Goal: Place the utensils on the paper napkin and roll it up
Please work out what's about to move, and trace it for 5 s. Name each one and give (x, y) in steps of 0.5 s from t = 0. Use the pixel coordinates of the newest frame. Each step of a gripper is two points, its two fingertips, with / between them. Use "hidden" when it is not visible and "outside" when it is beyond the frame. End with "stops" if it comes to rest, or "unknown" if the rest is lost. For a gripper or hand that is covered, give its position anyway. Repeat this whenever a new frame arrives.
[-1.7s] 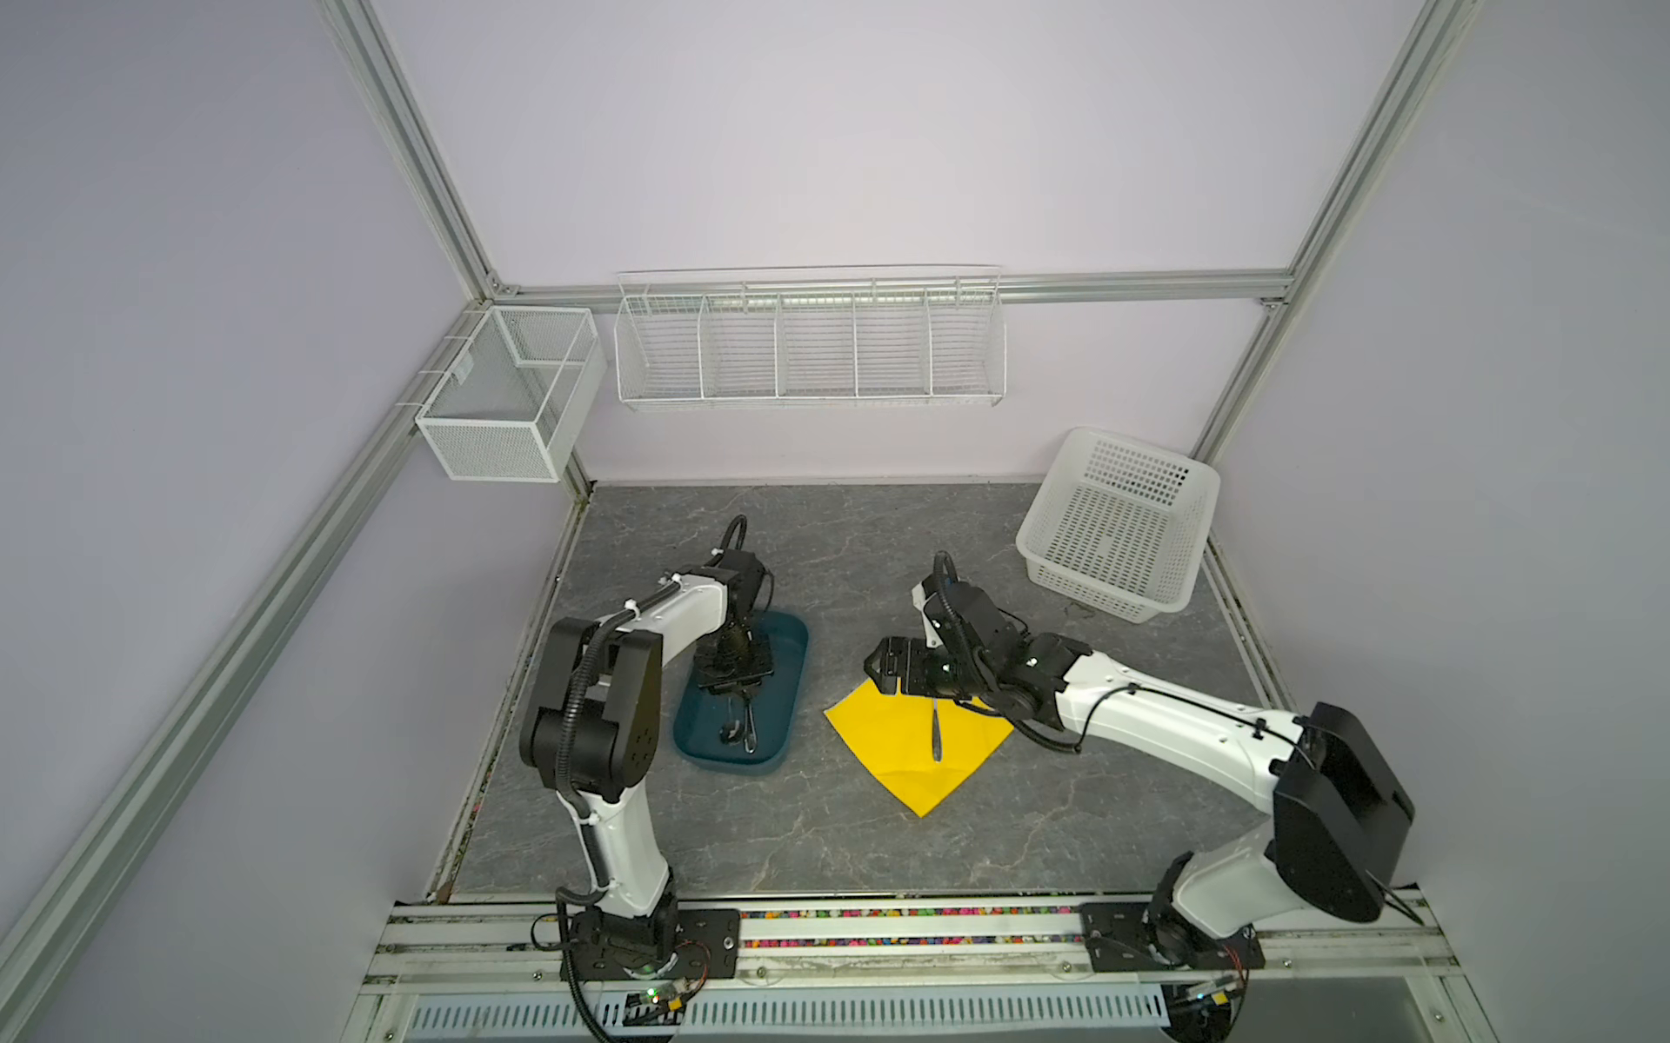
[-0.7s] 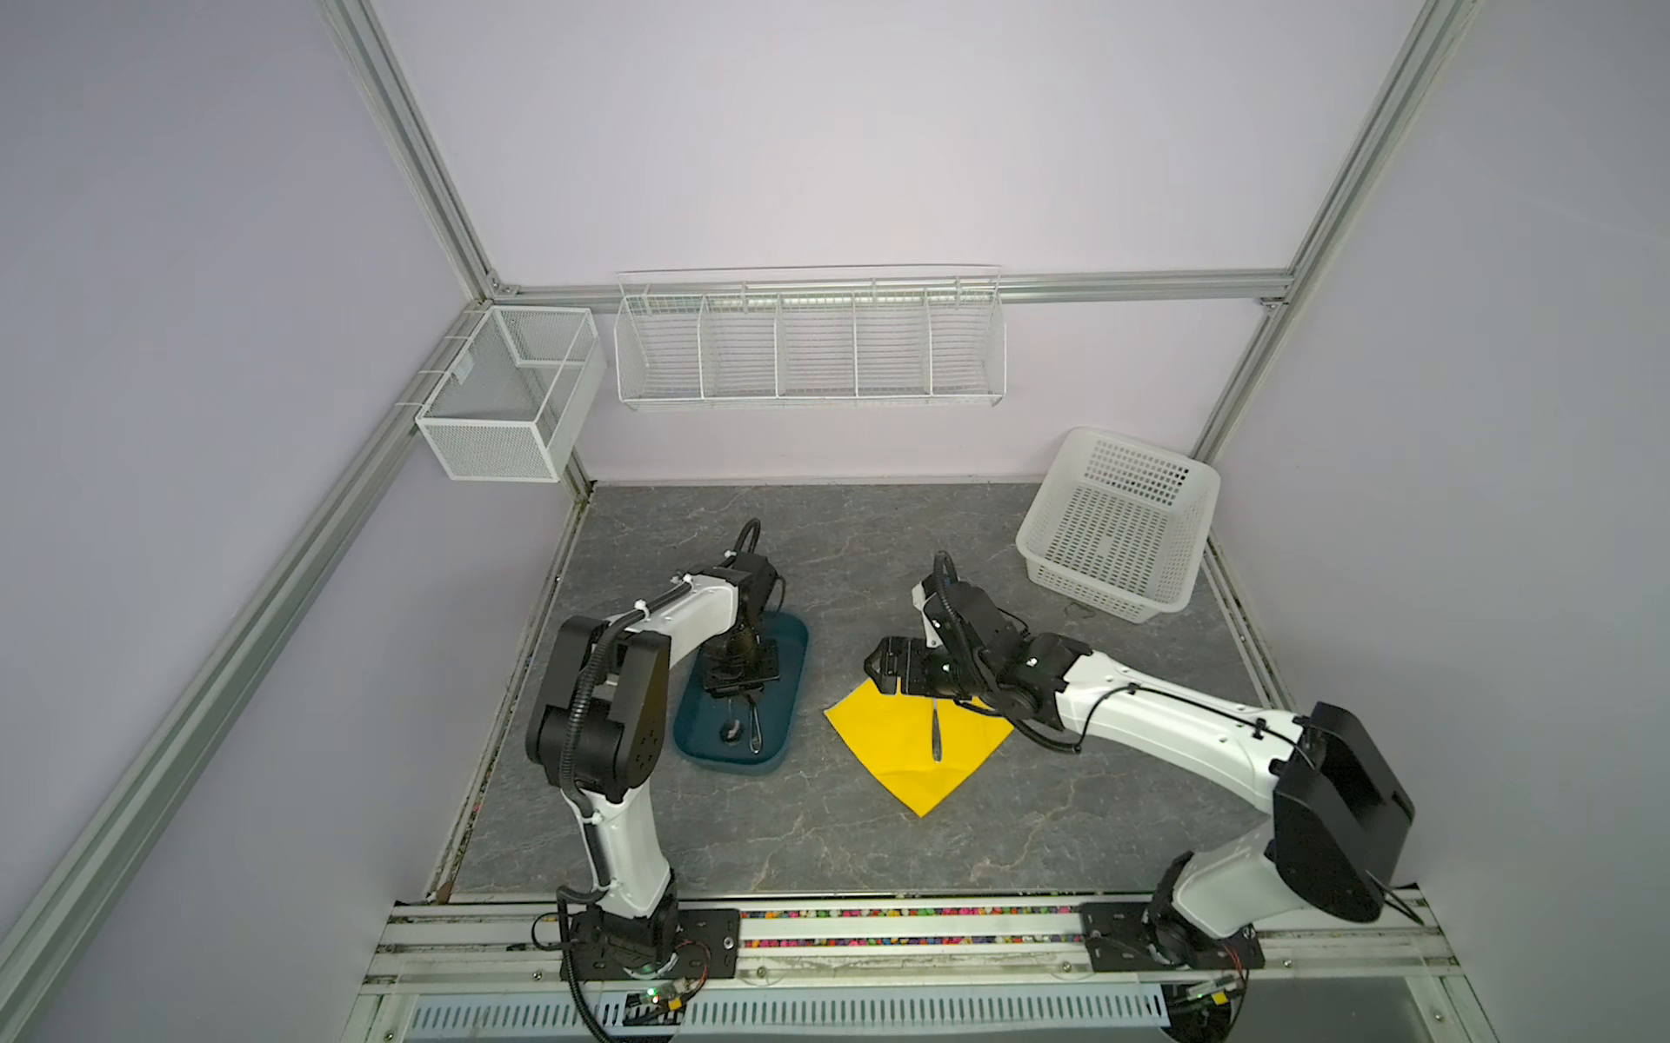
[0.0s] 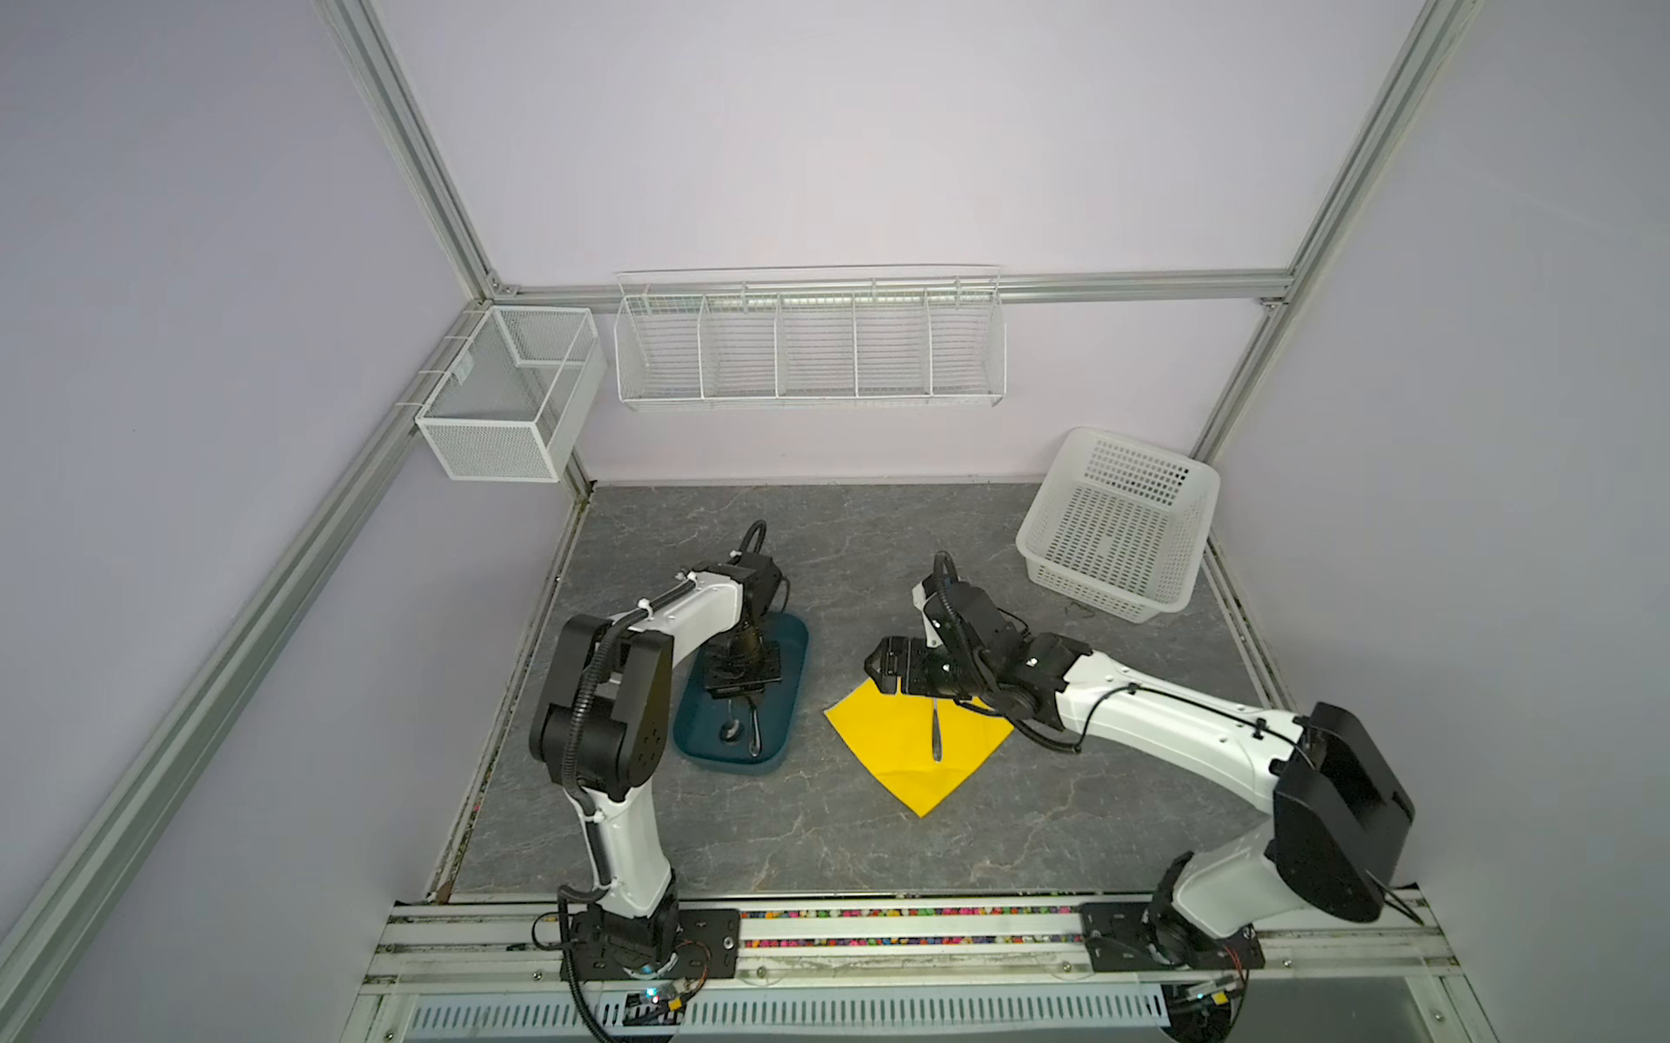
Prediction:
metal knife: (754, 709) (748, 709) (744, 709) (744, 709) (744, 709) (746, 706) (752, 696) (756, 692) (777, 688) (842, 700) (904, 711)
left gripper: (733, 699)/(757, 696) (733, 696)/(757, 693) (733, 696)/(755, 694) (734, 704)/(748, 701) (736, 704)/(746, 701) (737, 700)/(748, 698) (742, 688)/(755, 685) (746, 684)/(759, 681) (767, 679)/(780, 676) (833, 696)/(846, 695) (896, 712)/(909, 712)
right gripper: (869, 675)/(869, 657) (869, 675)/(869, 657) (869, 675)/(869, 657) (869, 675)/(869, 657) (869, 675)/(869, 657) (869, 675)/(869, 657) (869, 675)/(869, 657) (869, 675)/(869, 657) (882, 677)/(882, 658) (935, 683)/(935, 663) (984, 688)/(984, 668)

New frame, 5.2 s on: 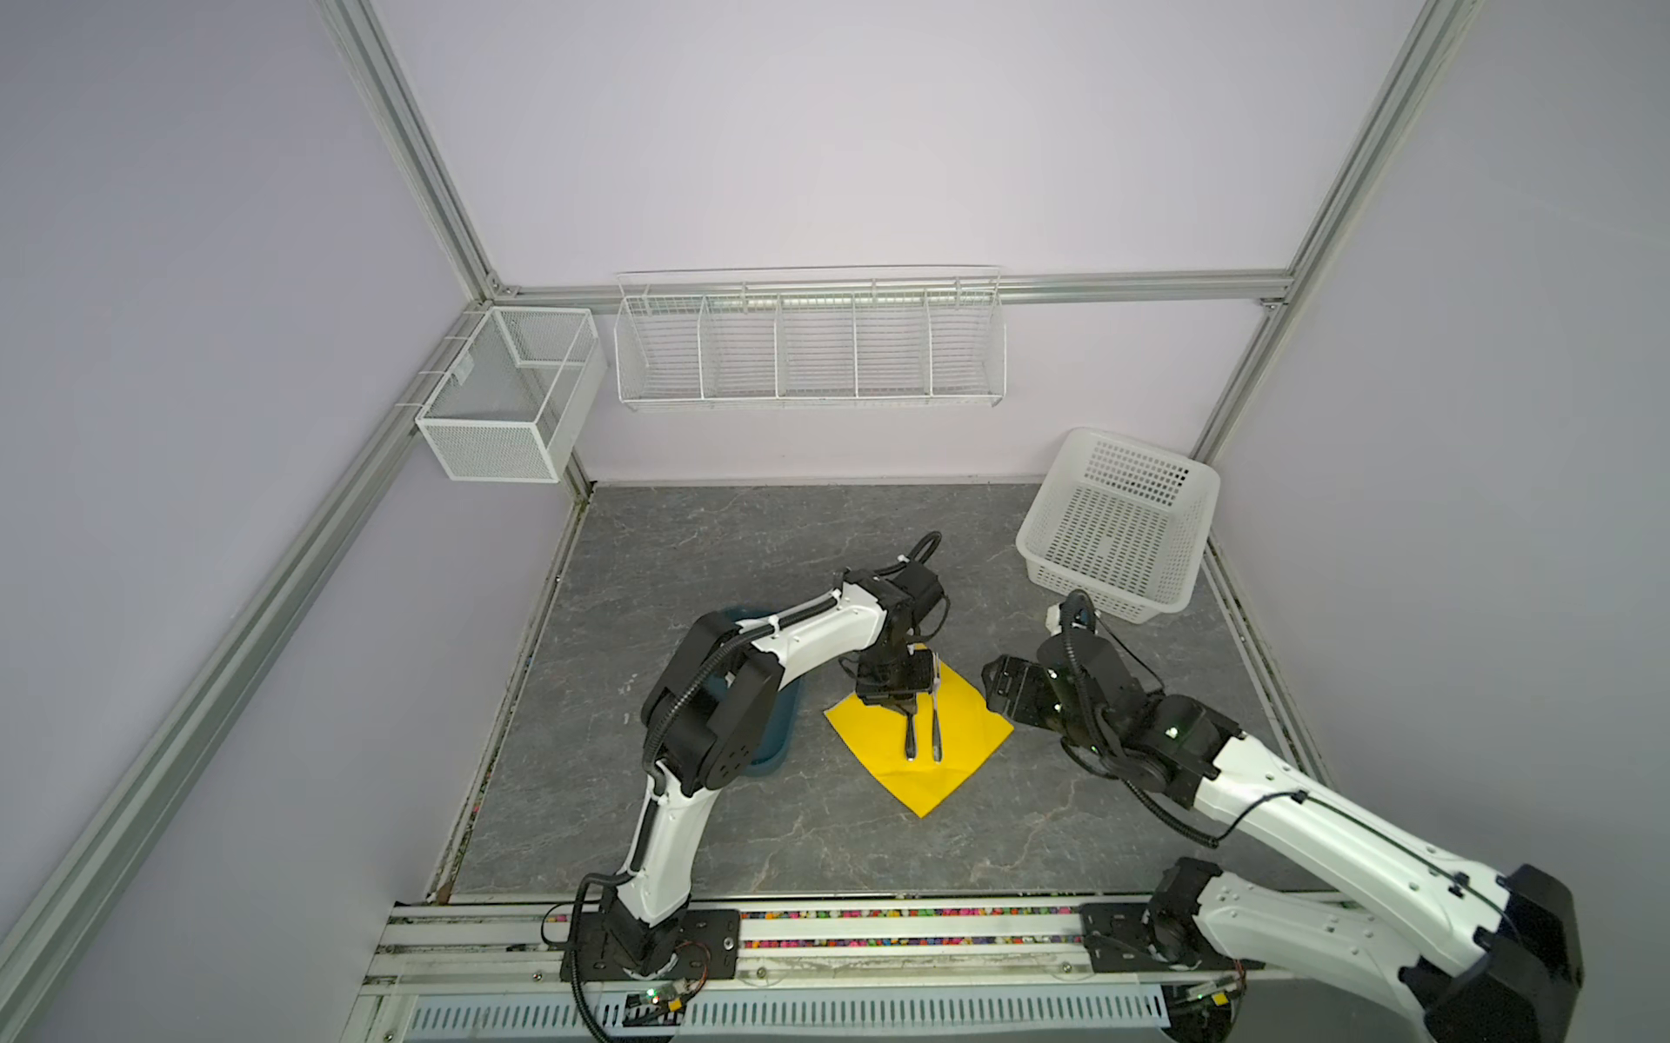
left gripper: (900, 712)/(913, 712) (908, 709)/(918, 709) (910, 711)/(922, 709) (876, 677)/(896, 675) (770, 680)/(794, 677) (715, 700)/(737, 698) (717, 704)/(732, 701) (721, 702)/(732, 698) (724, 694)/(735, 688) (729, 682)/(737, 675) (735, 673)/(743, 664)
right gripper: (986, 688)/(986, 668) (986, 696)/(986, 675) (985, 696)/(985, 675) (974, 692)/(974, 671) (931, 681)/(929, 661) (902, 675)/(900, 657) (896, 675)/(896, 657) (897, 677)/(897, 659) (898, 678)/(898, 660) (873, 681)/(873, 663) (807, 683)/(807, 666)

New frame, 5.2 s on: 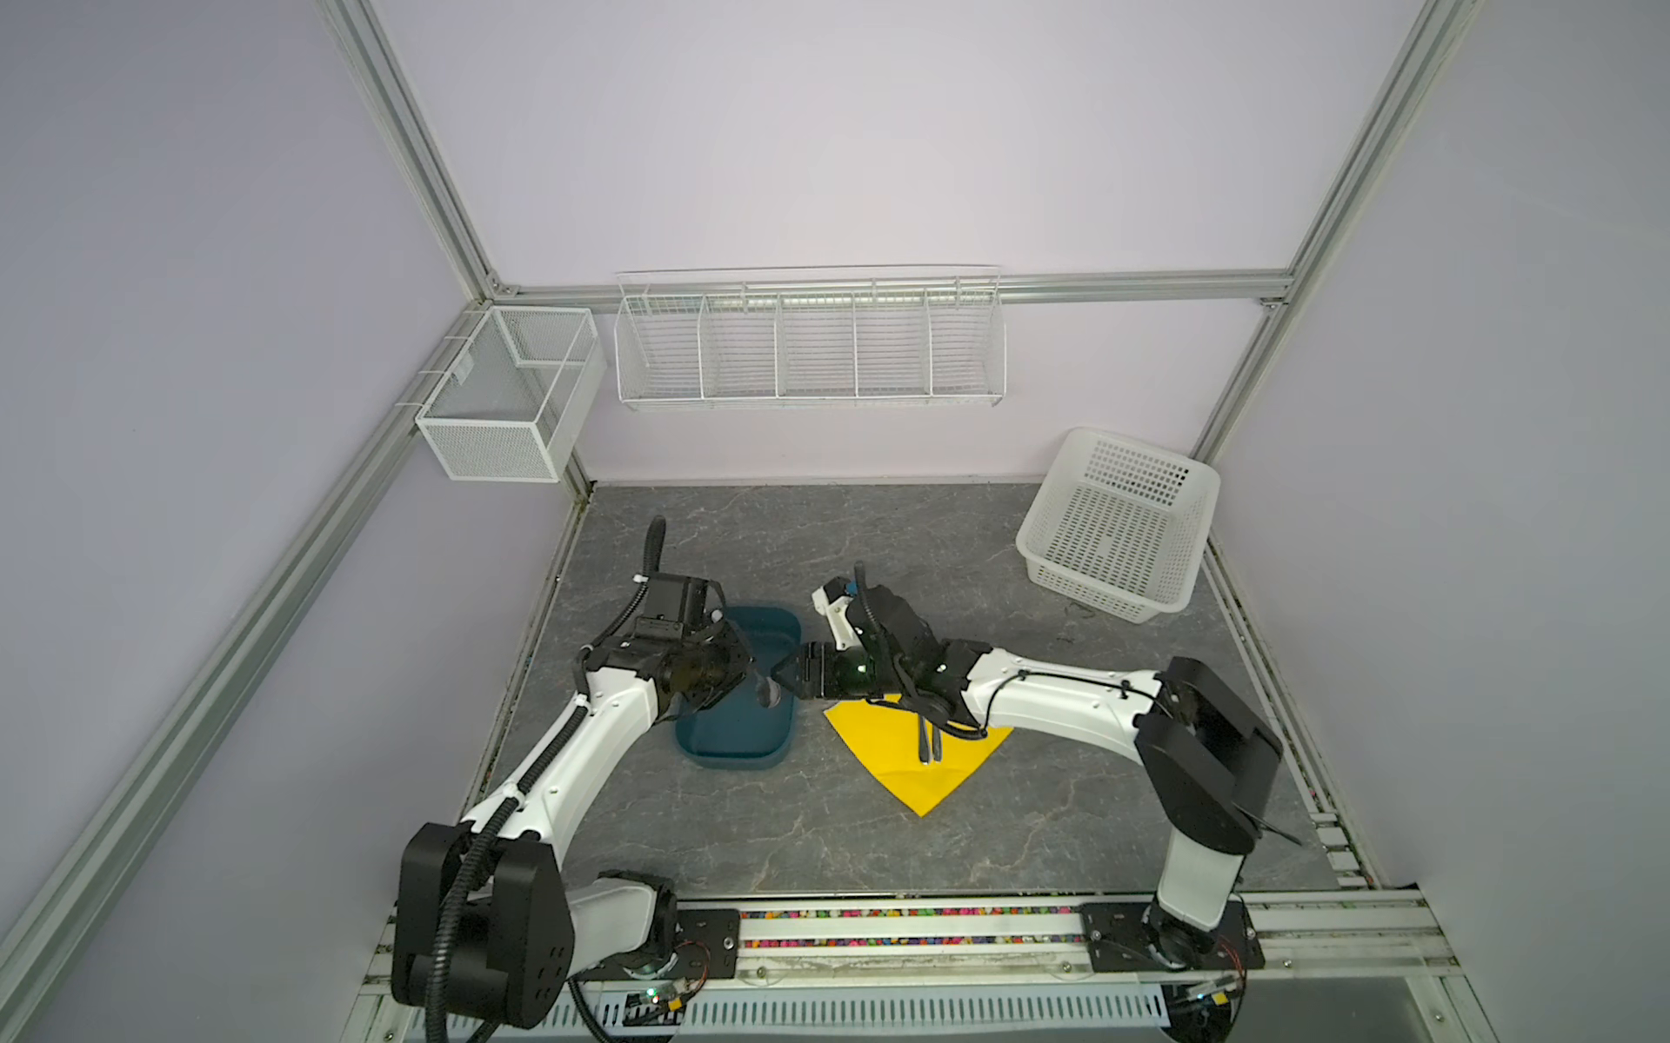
metal spoon: (754, 675) (759, 673) (777, 651) (816, 645) (840, 675) (851, 683) (851, 686) (854, 670) (860, 645) (870, 643) (884, 663)
left gripper: (738, 670)/(746, 660) (741, 668)/(749, 657) (752, 648)/(753, 629) (773, 632)/(775, 617) (798, 670)/(801, 660) (814, 691)/(814, 681) (809, 691)/(809, 681) (814, 688)/(812, 678) (828, 676)/(823, 669) (857, 674)/(850, 666) (877, 693)/(870, 685)
right gripper: (775, 683)/(775, 668) (765, 688)/(765, 673) (802, 684)/(799, 671) (863, 677)/(856, 664) (882, 691)/(874, 681) (882, 694)/(877, 683) (882, 694)/(877, 683) (909, 678)/(901, 663) (952, 660)/(943, 637) (963, 664)/(958, 641) (966, 671)/(961, 650)

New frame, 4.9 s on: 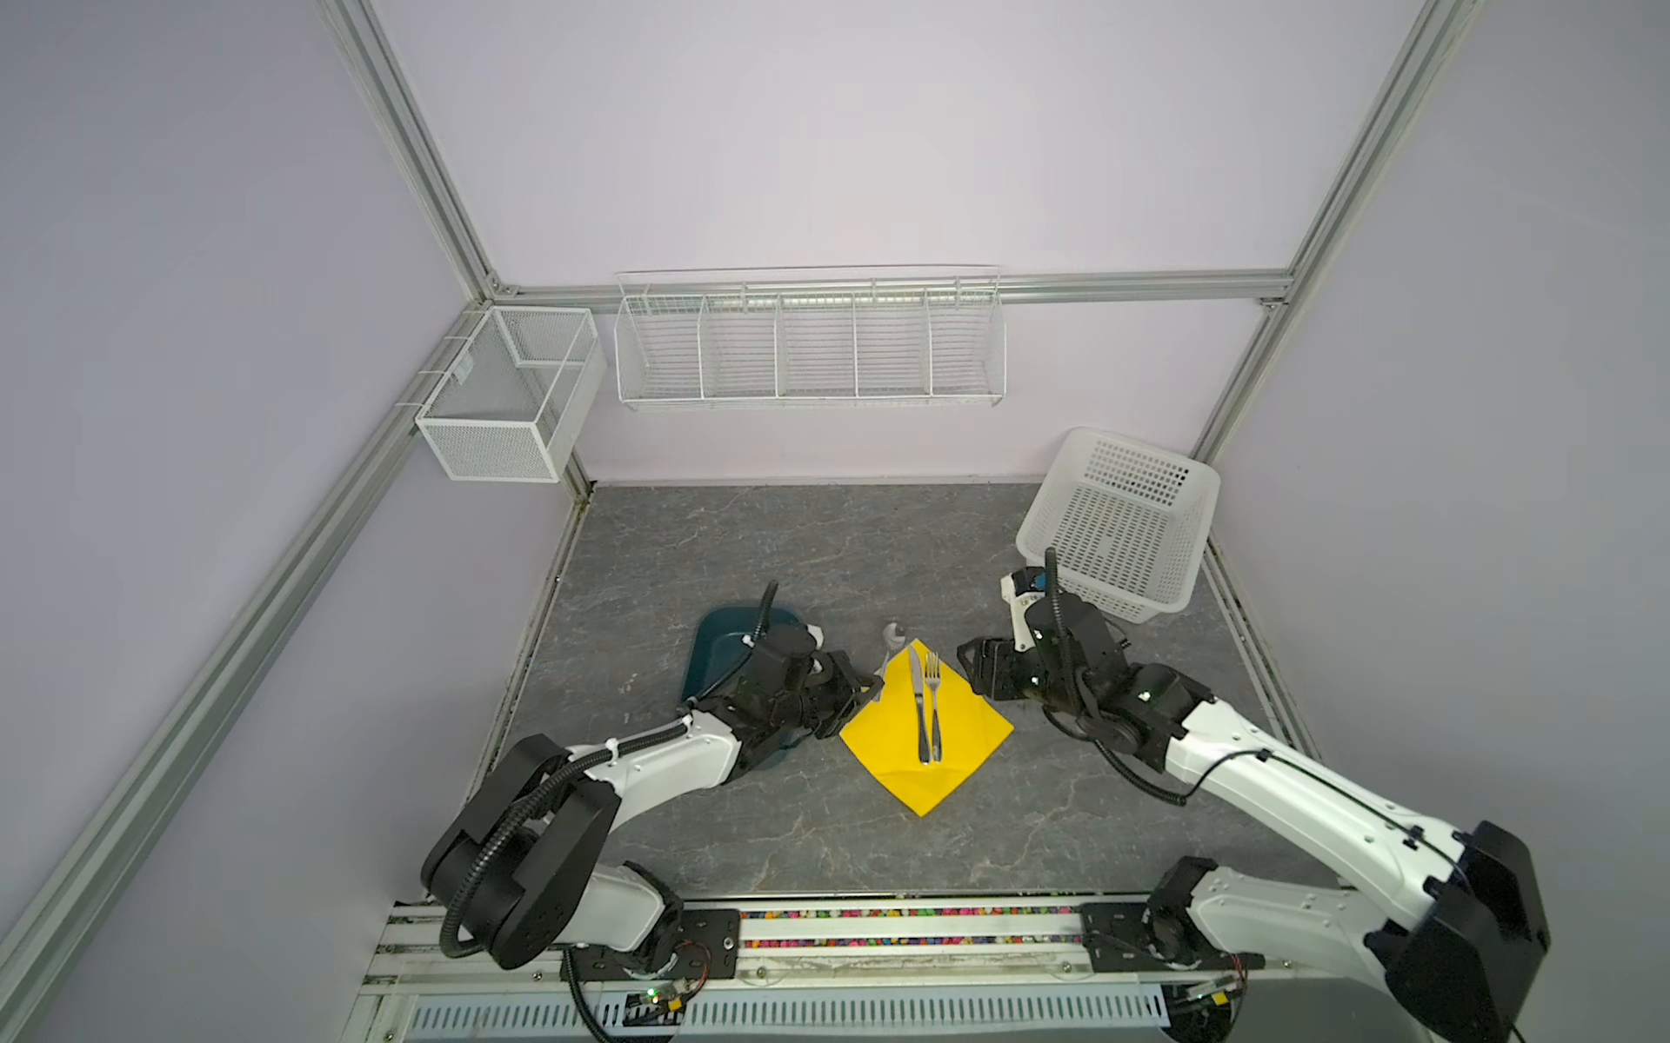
metal spoon: (882, 660) (892, 674) (901, 687) (905, 690) stops
left gripper: (874, 691)/(866, 683) (890, 701)/(883, 693) (904, 710)/(896, 702) (907, 714)/(900, 706) (910, 721)/(900, 713) (908, 718)/(898, 705) (901, 692)/(918, 686) stops

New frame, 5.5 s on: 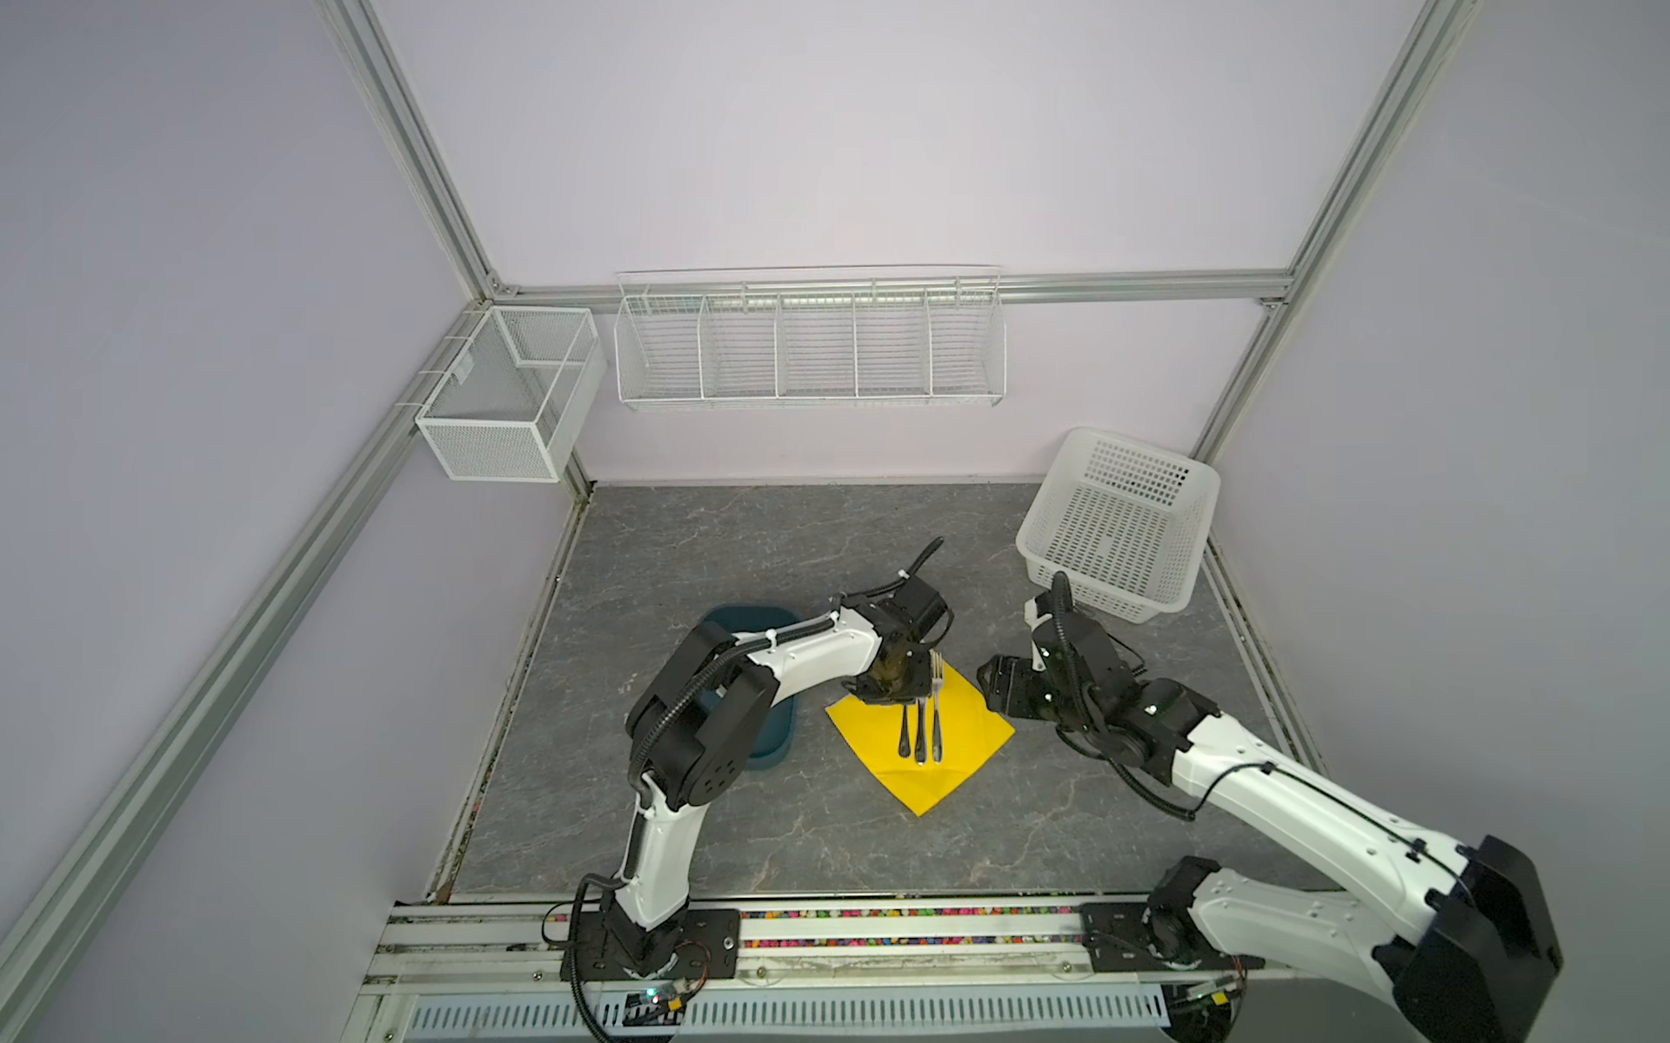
left gripper: (903, 699)/(918, 696) (901, 689)/(920, 685) (875, 719)/(882, 692) (853, 742)/(855, 700) (839, 751)/(845, 704) (830, 759)/(838, 709) (845, 764)/(853, 722) (864, 761)/(869, 735) (880, 766)/(886, 748) stops
right gripper: (981, 686)/(978, 665) (983, 704)/(975, 680) (978, 771)/(956, 741) (948, 841)/(920, 812) (915, 852)/(886, 825) (895, 842)/(869, 816) (900, 782)/(879, 754) (913, 764)/(898, 743) (928, 764)/(915, 741) (934, 766)/(921, 745) (941, 767)/(928, 749)

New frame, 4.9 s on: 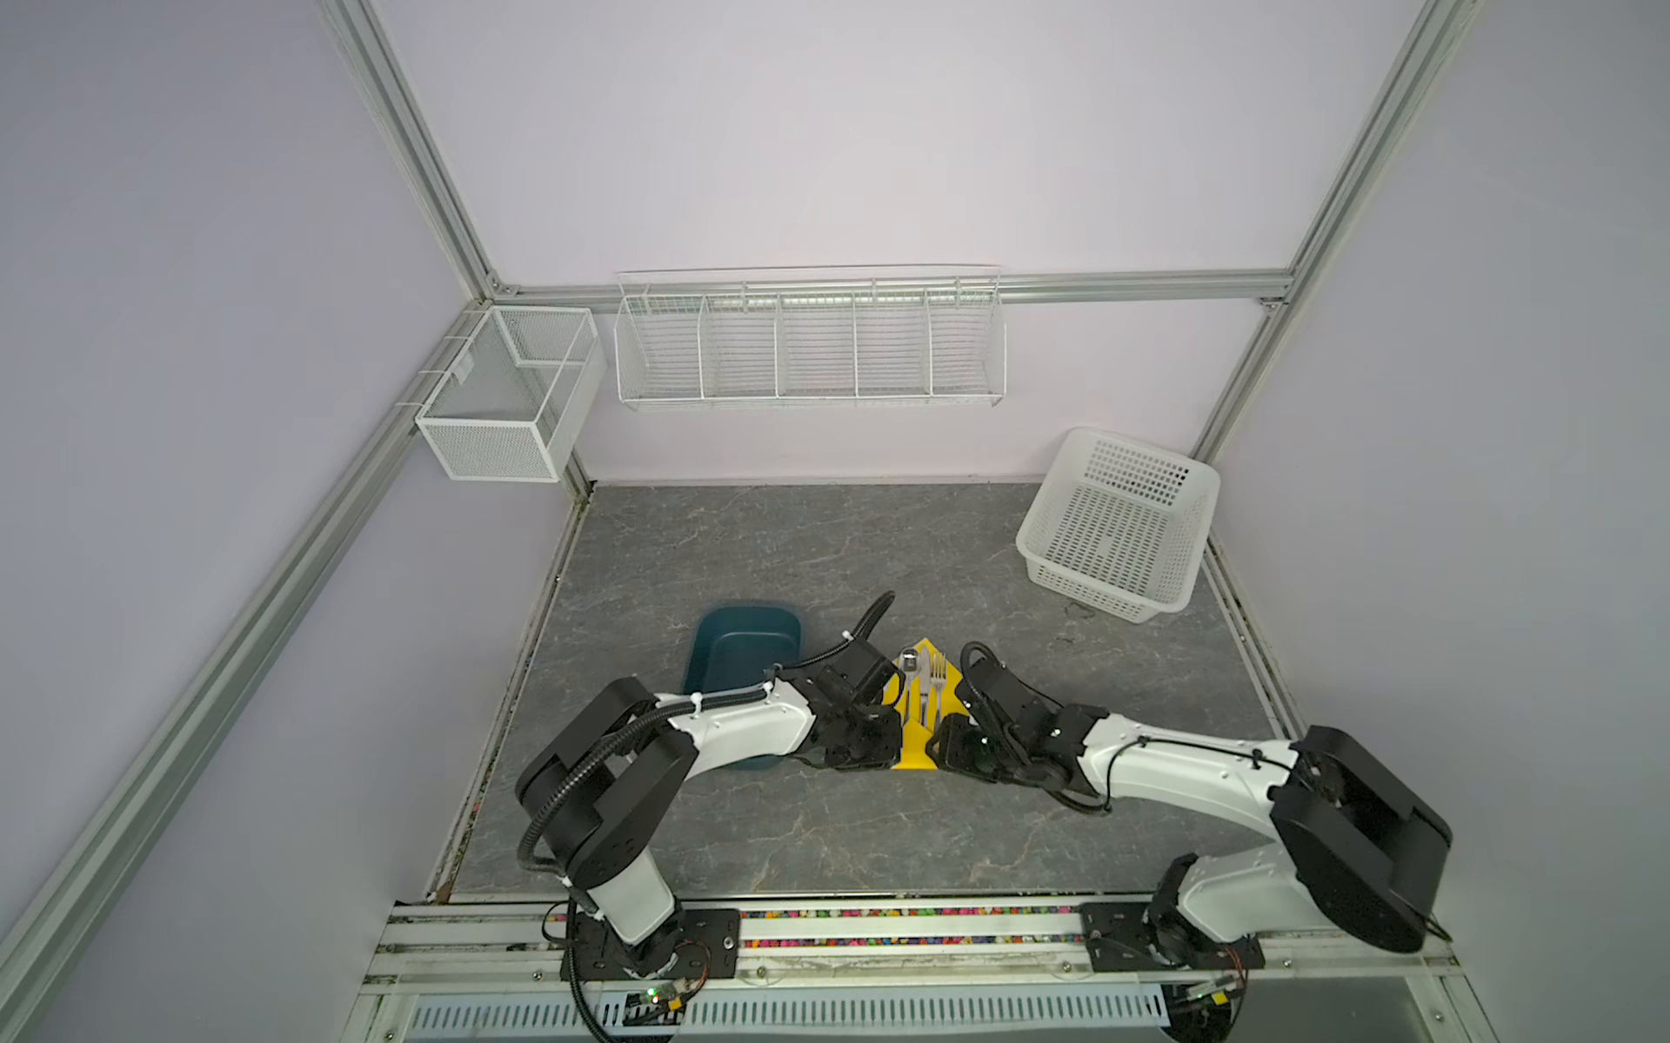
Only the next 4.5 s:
left gripper: (890, 764)/(895, 748) (888, 764)/(893, 748) (887, 764)/(892, 748) (887, 764)/(892, 748) (887, 764)/(892, 748) (892, 760)/(898, 744) (912, 754)/(917, 738) (934, 757)/(939, 741) stops
right gripper: (939, 767)/(926, 748) (946, 770)/(936, 752) (950, 771)/(942, 753) (951, 770)/(943, 752) (949, 769)/(941, 750) (948, 769)/(940, 751) (959, 775)/(951, 757) (970, 772)/(960, 754) (986, 759)/(976, 743) (989, 746)/(976, 733)

